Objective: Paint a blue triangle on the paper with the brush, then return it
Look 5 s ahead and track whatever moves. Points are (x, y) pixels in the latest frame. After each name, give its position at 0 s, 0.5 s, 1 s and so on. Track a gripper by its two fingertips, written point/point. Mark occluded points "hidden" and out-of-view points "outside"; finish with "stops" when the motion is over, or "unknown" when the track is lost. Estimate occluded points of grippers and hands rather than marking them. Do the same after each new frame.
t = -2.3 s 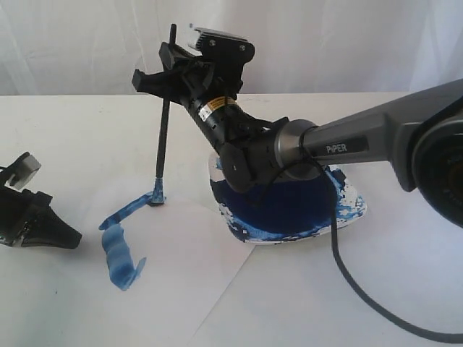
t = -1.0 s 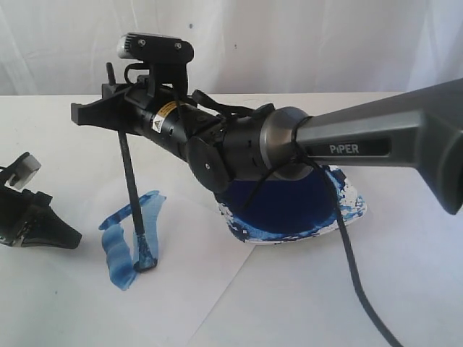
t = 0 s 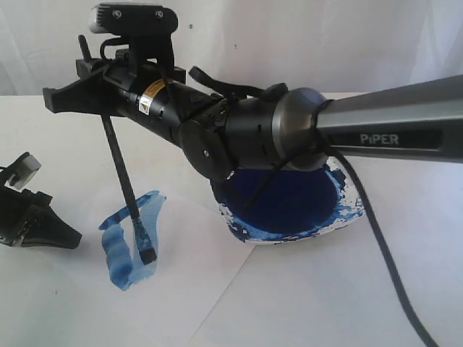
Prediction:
black paintbrush: (117, 154) (126, 112) (279, 84) (371, 97) (374, 107) (362, 130) (360, 145) (354, 154) (345, 165) (338, 167) (337, 168)
right gripper: (48, 106)/(46, 93) (58, 58)/(54, 42) outside outside outside (436, 50)/(429, 55) (435, 66)/(428, 70) (426, 78)/(419, 82) (411, 93)/(405, 97) (396, 92)/(391, 101) (381, 79)/(376, 107)

